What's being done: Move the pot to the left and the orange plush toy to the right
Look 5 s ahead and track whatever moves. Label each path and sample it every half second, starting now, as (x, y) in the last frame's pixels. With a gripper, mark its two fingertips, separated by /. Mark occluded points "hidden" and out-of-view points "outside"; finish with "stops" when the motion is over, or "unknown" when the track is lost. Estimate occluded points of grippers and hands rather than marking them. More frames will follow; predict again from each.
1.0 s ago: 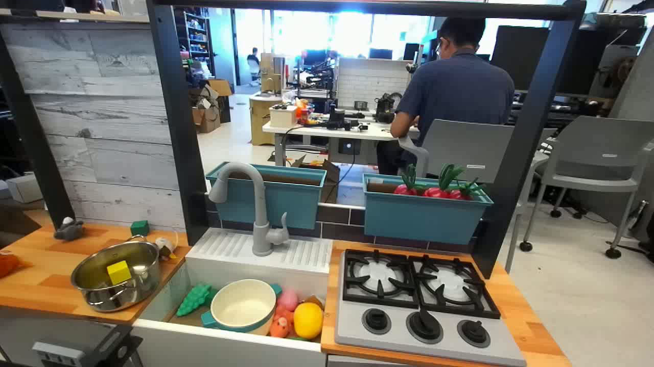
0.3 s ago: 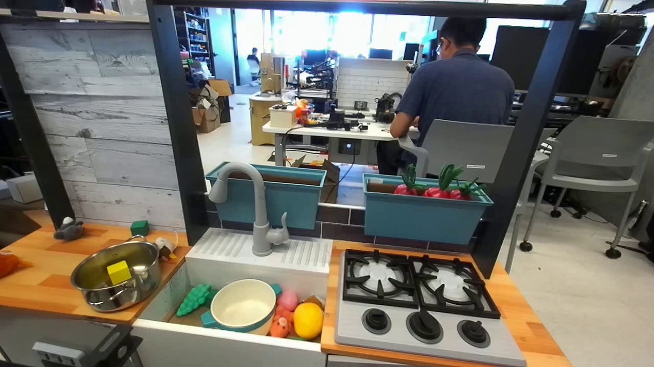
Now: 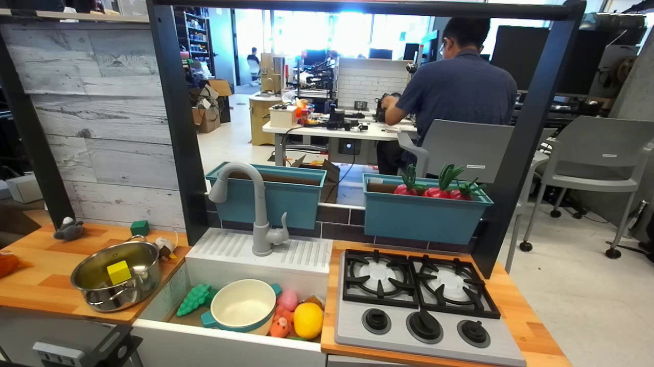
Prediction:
steel pot: (116, 275) (116, 275) (116, 275) (116, 275) (116, 275) (116, 275) (116, 277) (122, 281) (132, 286) (126, 289) (116, 280)
yellow cube: (119, 272) (119, 272) (119, 272) (119, 272) (119, 272) (119, 272) (118, 273) (121, 276) (126, 280) (117, 289) (110, 284)
gripper: outside outside outside (86, 89)/(38, 94) (157, 169)/(102, 173) (173, 209)/(120, 216) (178, 254)/(129, 265) (191, 285)/(145, 300) (185, 299)/(160, 307) (176, 298)/(170, 300) (154, 269)/(150, 270)

